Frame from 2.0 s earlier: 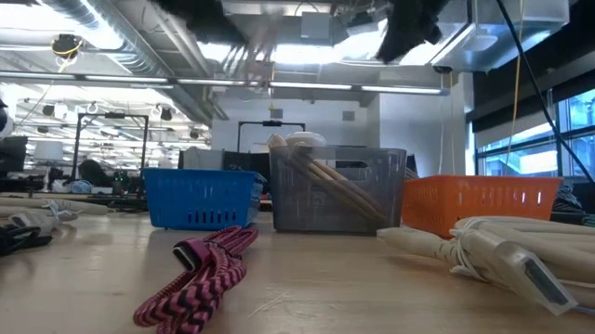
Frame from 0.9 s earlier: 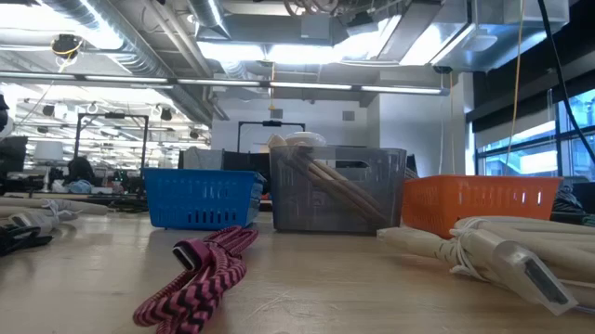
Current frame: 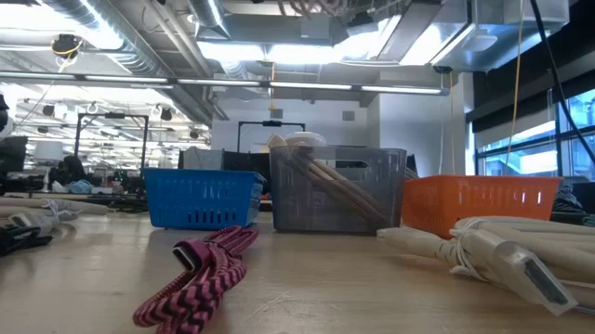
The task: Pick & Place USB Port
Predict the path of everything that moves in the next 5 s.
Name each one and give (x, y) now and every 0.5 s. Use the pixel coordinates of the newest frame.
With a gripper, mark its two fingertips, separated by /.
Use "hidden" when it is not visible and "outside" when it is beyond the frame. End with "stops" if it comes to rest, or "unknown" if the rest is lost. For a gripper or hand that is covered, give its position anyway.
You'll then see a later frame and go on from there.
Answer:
beige cable bundle: (316, 3) (331, 27) (346, 52) (354, 93) (338, 143) (326, 154) stops
robot's right gripper: outside (377, 15)/(377, 16) (379, 60)/(379, 60) (370, 106)/(371, 107) (357, 164)/(358, 165) (343, 171)/(345, 173) (364, 110)/(370, 118) (376, 119)/(383, 122) (367, 150)/(367, 151) (371, 182)/(362, 179) (360, 200)/(349, 196)

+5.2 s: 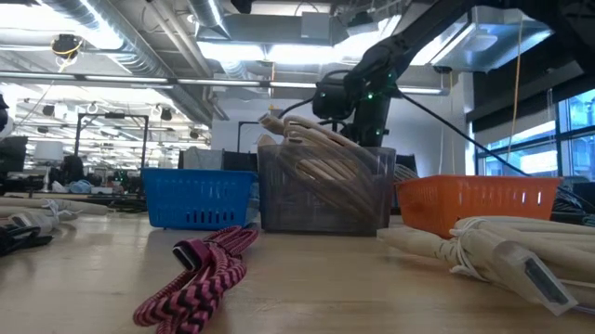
dark looped cable: hidden hidden hidden hidden hidden (412, 86) (432, 82) (436, 117) (443, 149) (447, 173) hidden
robot's left gripper: outside outside outside outside outside (285, 9)/(283, 2) (284, 13)/(282, 7) (284, 12)/(282, 6) (284, 12)/(282, 6) (285, 7)/(284, 0) (285, 6)/outside
robot's right gripper: (359, 207)/(348, 202) (354, 209)/(346, 206) (353, 212)/(346, 209) (352, 216)/(351, 215) (361, 167)/(361, 167) (388, 55)/(388, 56) (416, 78)/(416, 79) (413, 86)/(413, 86) (433, 141)/(434, 142) (435, 164)/(435, 164) (430, 162)/(439, 173)

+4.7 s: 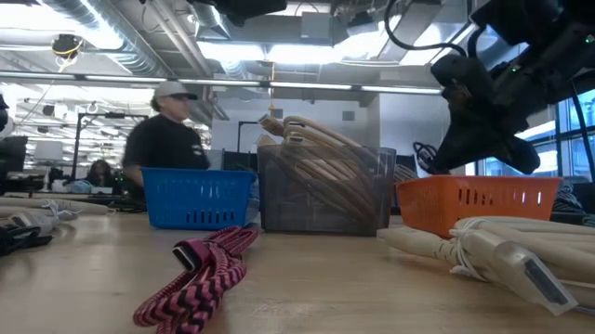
small black cable: (141, 205) (141, 205) (141, 205) (141, 205) (142, 205) (144, 204) (176, 161) (205, 114) (216, 149) (211, 183) hidden
robot's left gripper: (285, 6)/outside (280, 19)/(279, 13) (220, 108)/(221, 106) (166, 167)/(168, 169) (144, 201)/(144, 205) (147, 209)/(148, 210) (170, 171)/(170, 171) (201, 121)/(200, 121) (213, 154)/(212, 155) (207, 179)/(205, 179) (240, 168)/(223, 175)
robot's right gripper: (433, 167)/(435, 169) (416, 130)/(424, 142) (407, 33)/(409, 44) (411, 33)/(414, 42) (411, 33)/(414, 42) (411, 33)/(414, 42) stops

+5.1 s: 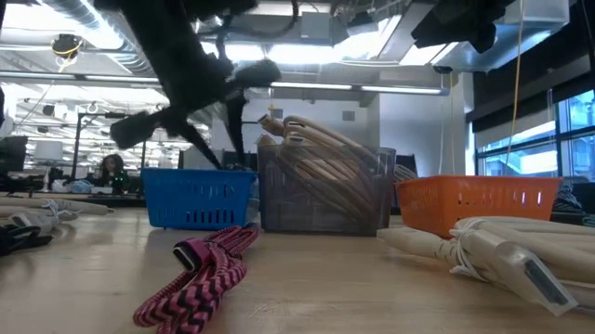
beige cable bundle: (39, 211) (39, 211) (39, 211) (39, 211) (39, 211) (39, 211) (39, 211) (39, 211) (36, 208) (43, 129) hidden
robot's left gripper: (242, 159)/(224, 168) (205, 45)/(202, 44) (125, 83)/(130, 77) (79, 110)/(76, 105) (38, 114)/(29, 108) (49, 116)/(38, 110) (83, 89)/(61, 71) outside outside outside outside
robot's right gripper: (413, 37)/(416, 46) (415, 41)/(418, 48) (416, 42)/(419, 50) (420, 45)/(422, 54) (417, 40)/(420, 50) (432, 7)/(430, 25) outside/(446, 16) (451, 1)/(447, 20) (451, 1)/(447, 19) (451, 1)/(447, 20) outside

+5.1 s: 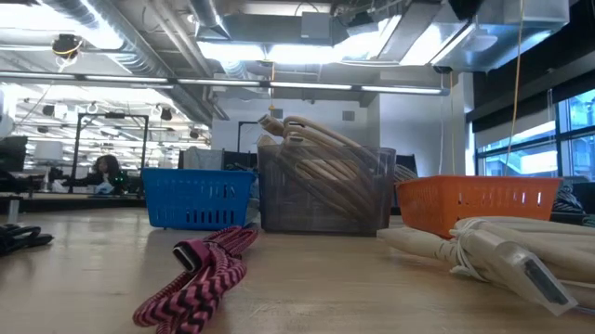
beige cable bundle: hidden hidden hidden hidden hidden (355, 27) (349, 65) (337, 110) (317, 127) (312, 135) (311, 136)
blue basket: (200, 199) (200, 199) (200, 199) (200, 199) (200, 199) (200, 199) (200, 199) (198, 199) (189, 199) stops
robot's right gripper: outside outside outside outside outside (368, 60)/(369, 61) (350, 101)/(351, 102) (339, 160)/(340, 161) (322, 186)/(324, 188) (320, 132)/(329, 147) (438, 131)/(447, 139)

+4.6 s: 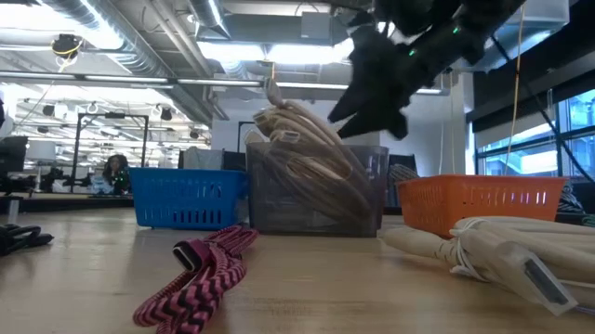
teal braided cable: (591, 221) (591, 221) (584, 212) (566, 191) (547, 170) (502, 136) (468, 146) (457, 172) (457, 183) stops
robot's left gripper: outside outside outside outside outside outside outside outside outside outside (105, 92)/(92, 70)
robot's right gripper: (331, 121)/(338, 136) (472, 137)/(482, 143) (589, 158)/outside outside outside (501, 122)/(502, 124) (477, 150)/(479, 151) (470, 180)/(472, 181) (463, 187)/(479, 191) (441, 85)/(455, 91) (438, 28)/(451, 32)

